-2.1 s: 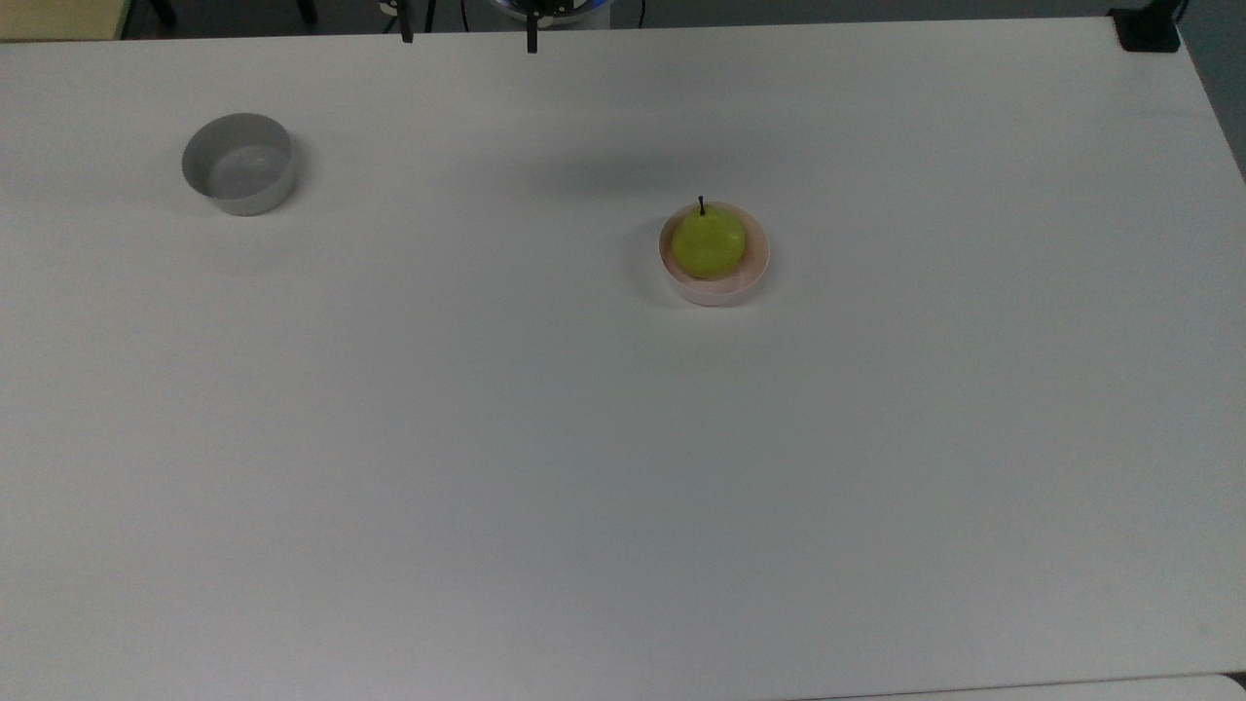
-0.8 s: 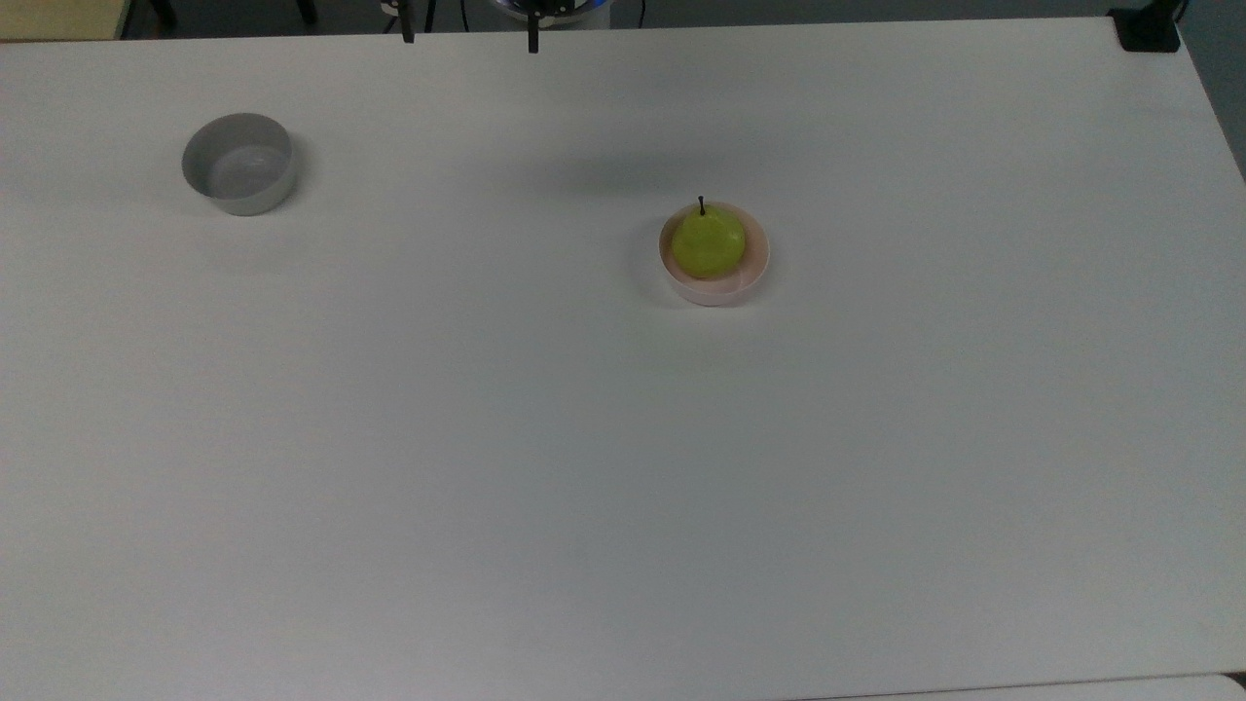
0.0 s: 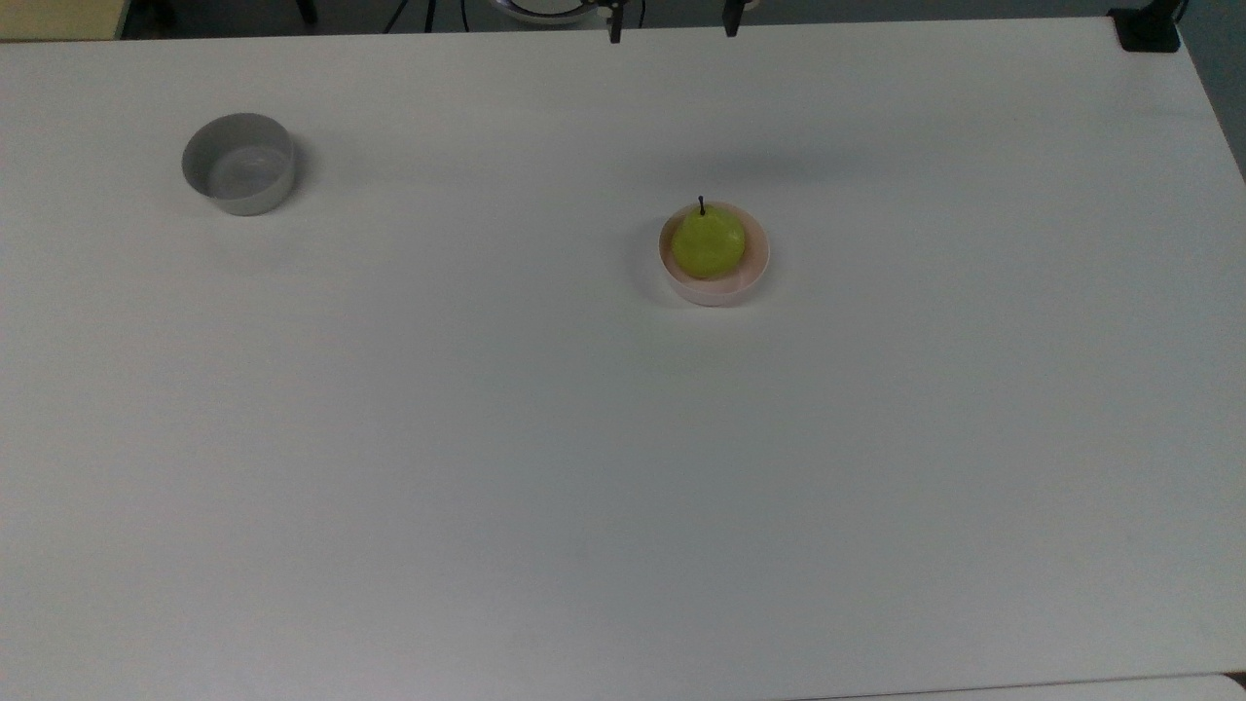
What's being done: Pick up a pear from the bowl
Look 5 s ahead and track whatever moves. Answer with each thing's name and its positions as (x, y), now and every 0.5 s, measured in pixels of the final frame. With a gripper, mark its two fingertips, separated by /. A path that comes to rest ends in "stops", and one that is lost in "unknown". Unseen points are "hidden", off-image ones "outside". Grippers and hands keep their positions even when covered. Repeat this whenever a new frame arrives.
green pear: (709, 241) (709, 241) (709, 241) (709, 241) (709, 241) (709, 241) (705, 243) (704, 244) (703, 245) (704, 231) (709, 172)
gripper: (616, 36)/(722, 32) (662, 44)/(762, 34) (679, 135)/(767, 122) (675, 194)/(757, 179) (673, 219)/(751, 203) (675, 234)/(752, 218) (672, 248)/(743, 232) (672, 251)/(743, 235) (673, 253)/(739, 238) (672, 250)/(739, 235) (671, 200)/(748, 188)

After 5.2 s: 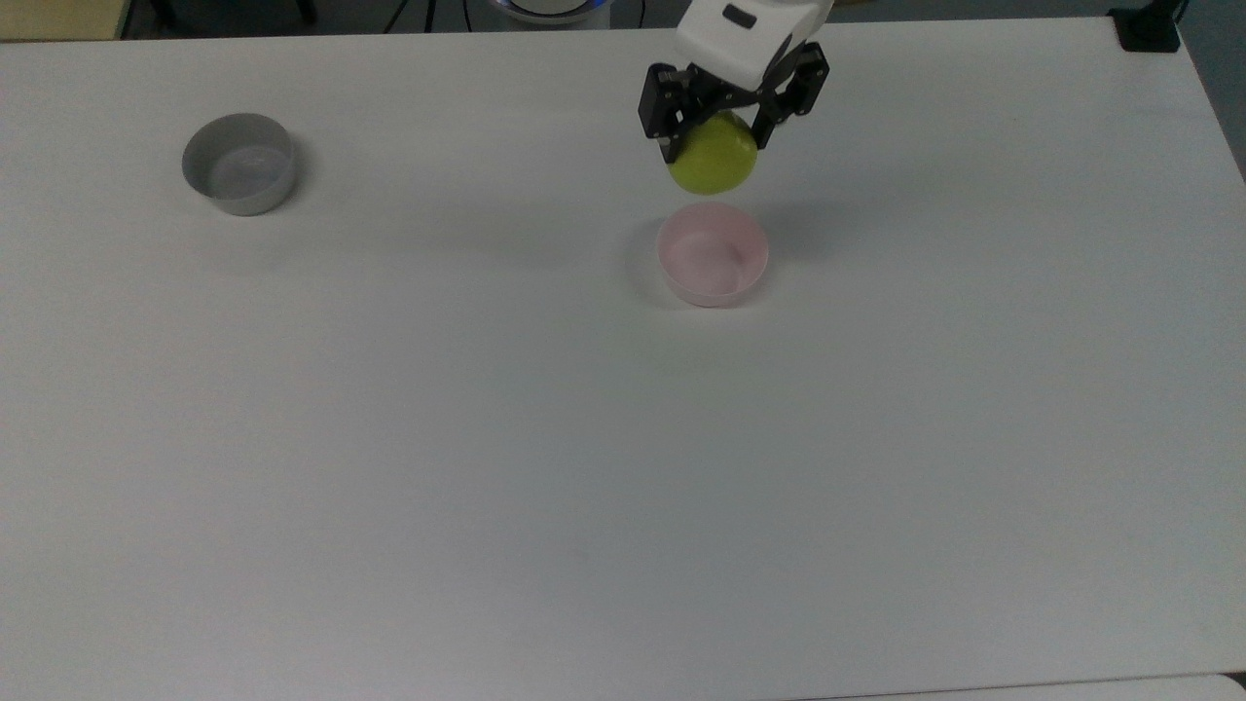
green pear: (711, 152) (590, 154) (464, 155) (416, 209) (431, 289) (444, 330) (449, 341) stops
gripper: (672, 161)/(753, 150) (554, 154)/(642, 148) (382, 146)/(477, 143) (363, 209)/(457, 206) (388, 292)/(471, 289) (404, 337)/(481, 332) (406, 339)/(484, 334) (401, 339)/(488, 333) (405, 285)/(501, 280) (432, 143)/(538, 145) (420, 63)/(531, 72)

